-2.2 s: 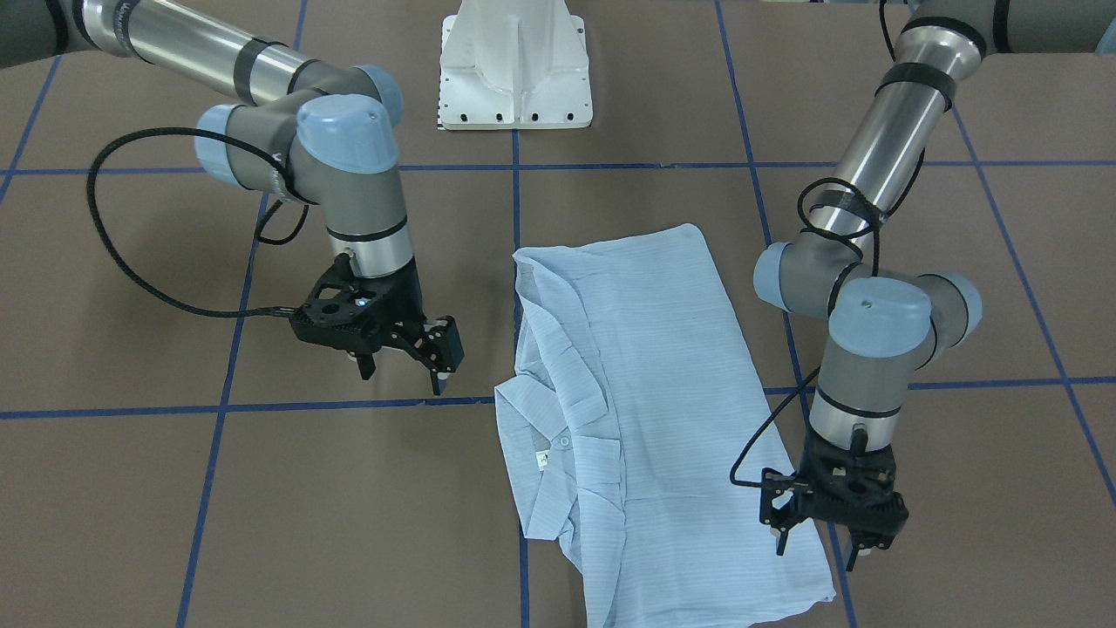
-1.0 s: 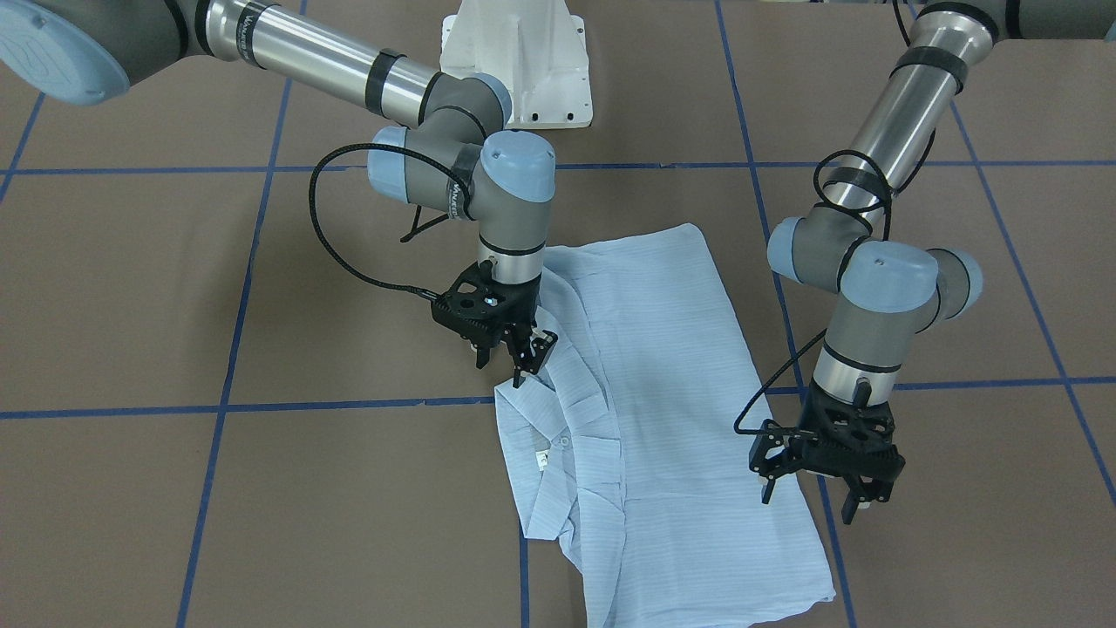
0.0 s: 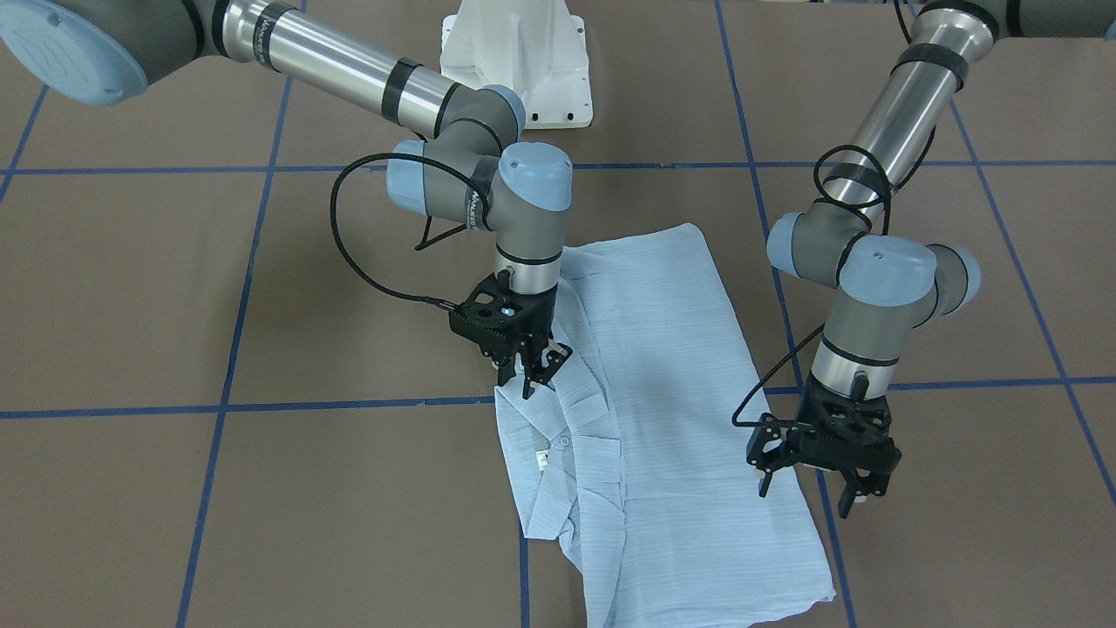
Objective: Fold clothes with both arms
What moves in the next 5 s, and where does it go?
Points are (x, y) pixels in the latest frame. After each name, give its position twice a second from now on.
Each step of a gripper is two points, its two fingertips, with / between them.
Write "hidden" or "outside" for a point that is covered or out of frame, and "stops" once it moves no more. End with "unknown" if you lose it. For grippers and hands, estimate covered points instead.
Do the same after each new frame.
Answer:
light blue shirt: (649, 431) (649, 431) (649, 431) (632, 427) (607, 422) (580, 417) (560, 413) stops
robot's right gripper: (527, 395)/(503, 383) (524, 393)/(505, 383) (514, 388)/(514, 388) (506, 381)/(506, 381) (431, 345)/(431, 345) (436, 331)/(431, 329) (515, 321)/(465, 309) (542, 280)/(479, 281) (570, 273)/(507, 288) (542, 260)/(484, 269) (522, 265)/(485, 278)

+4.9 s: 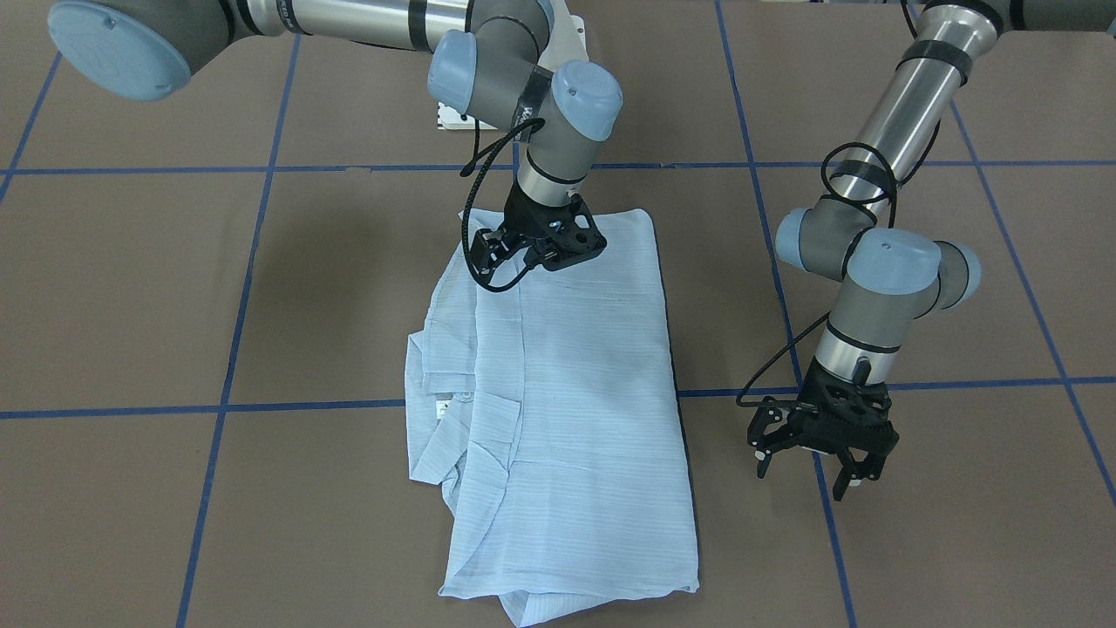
robot's left gripper: (832, 495)/(763, 474) (832, 495)/(762, 474) (832, 495)/(763, 474) (832, 495)/(762, 474) (827, 492)/(758, 471) (829, 489)/(761, 468) (807, 465)/(741, 441) (738, 335)/(681, 313) (652, 224)/(599, 210) (646, 213)/(598, 208) (638, 219)/(597, 215)
robot's right gripper: (527, 265)/(484, 279) (512, 256)/(491, 265) (512, 249)/(495, 257) (501, 251)/(501, 251) (437, 254)/(437, 254) (405, 232)/(397, 233) (444, 245)/(388, 248) (435, 229)/(368, 231) (416, 229)/(353, 233) stops

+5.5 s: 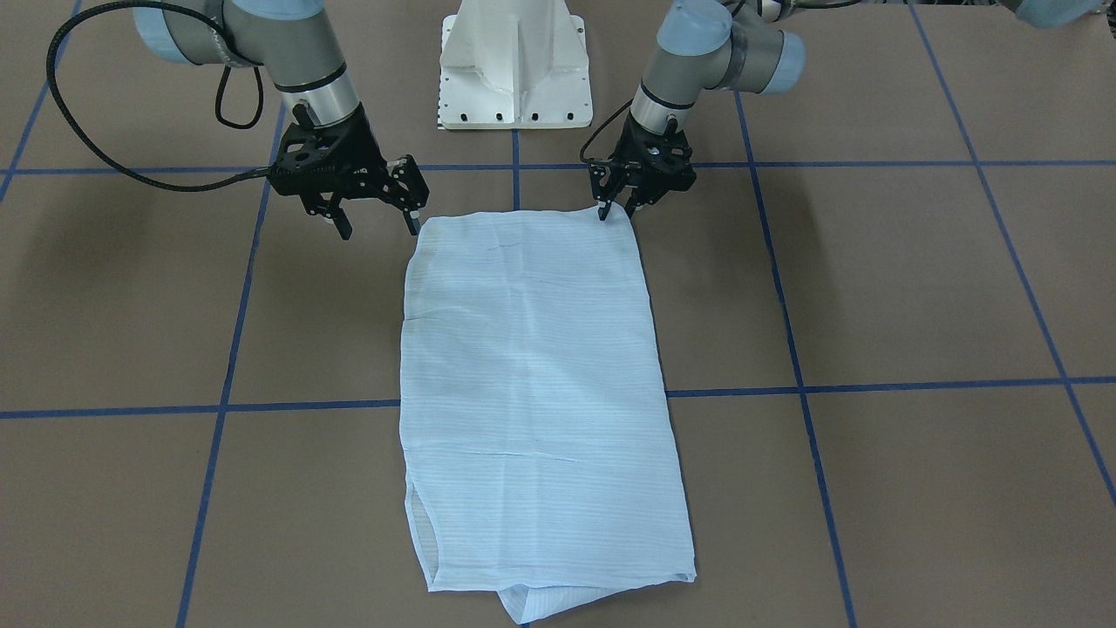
light blue shirt: (539, 406) (539, 406) (539, 406) (539, 406) (539, 406) (539, 406) (539, 406) (539, 406) (537, 391) (531, 343) (525, 296)
robot's left gripper: (623, 220)/(601, 218) (619, 220)/(605, 218) (612, 219)/(612, 219) (612, 218)/(611, 218) (610, 216)/(610, 216) (610, 216)/(610, 216) (610, 216)/(610, 216) (610, 216)/(610, 215) (604, 206)/(604, 206) (589, 162)/(588, 162) (572, 67)/(571, 67)
robot's right gripper: (414, 233)/(352, 237) (421, 228)/(360, 231) (451, 208)/(403, 196) (483, 210)/(447, 187) (496, 223)/(464, 198) (503, 228)/(473, 205) (497, 230)/(481, 216) (493, 227)/(490, 224) (490, 228)/(489, 228) (474, 181)/(473, 181) (464, 95)/(463, 95)

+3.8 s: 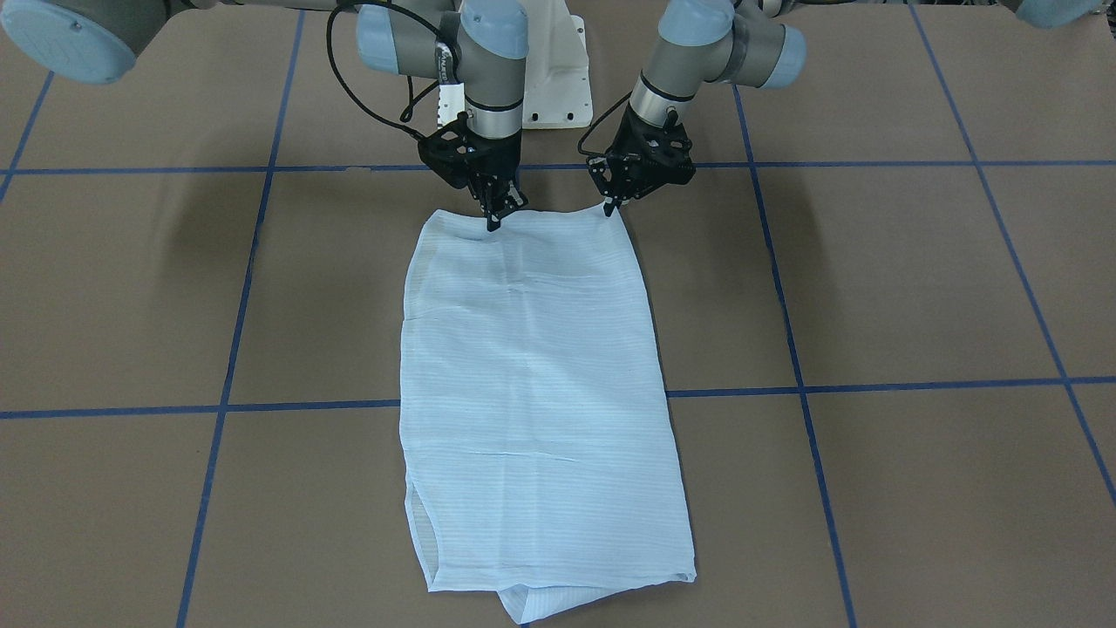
light blue shirt: (539, 406) (533, 359) (527, 311) (521, 264) (525, 291) (529, 319) (533, 341) stops
robot's left gripper: (608, 214)/(608, 213) (594, 180)/(593, 180) (573, 94)/(572, 94) (574, 69)/(574, 69) (587, 141)/(587, 141) (630, 271)/(629, 271) (643, 369)/(643, 369) (674, 396)/(653, 395) (714, 384)/(651, 371) (721, 377)/(657, 360) (749, 344)/(686, 321)
robot's right gripper: (492, 228)/(491, 227) (479, 209)/(478, 209) (468, 115)/(467, 114) (461, 100)/(460, 100) (474, 171)/(474, 170) (494, 258)/(494, 258) (502, 347)/(501, 347) (517, 399)/(496, 391) (542, 416)/(482, 393) (535, 401)/(471, 381) (422, 396)/(352, 382)

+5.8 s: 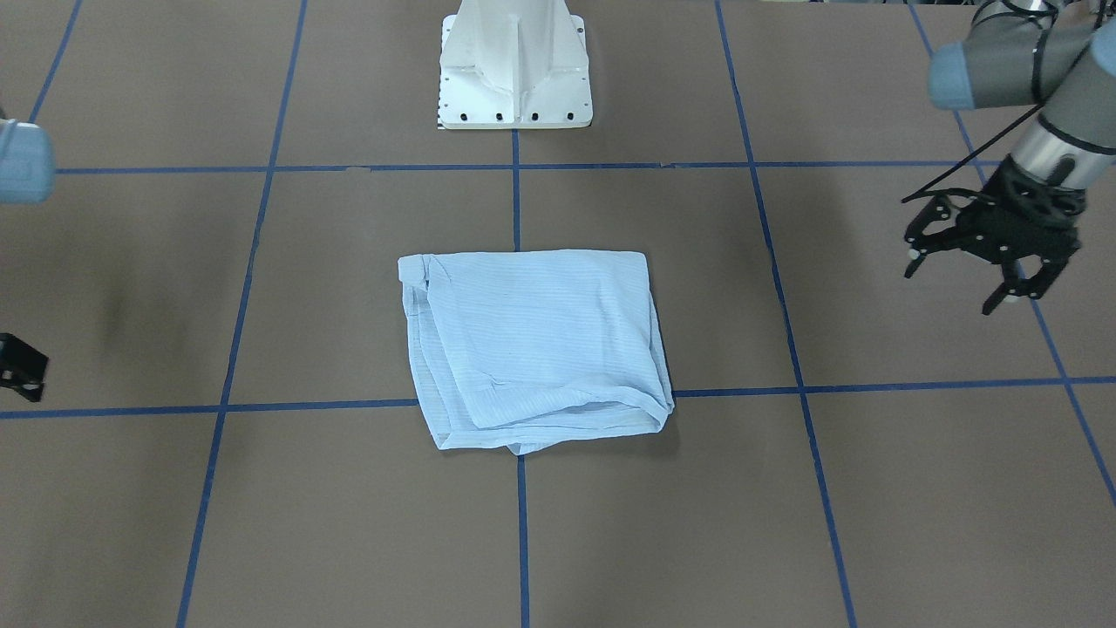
robot's left gripper: (978, 310)/(908, 277) (1098, 286)/(1020, 261) outside outside outside outside outside outside outside stops
robot's right gripper: (58, 397)/outside outside outside outside outside outside outside outside outside outside outside

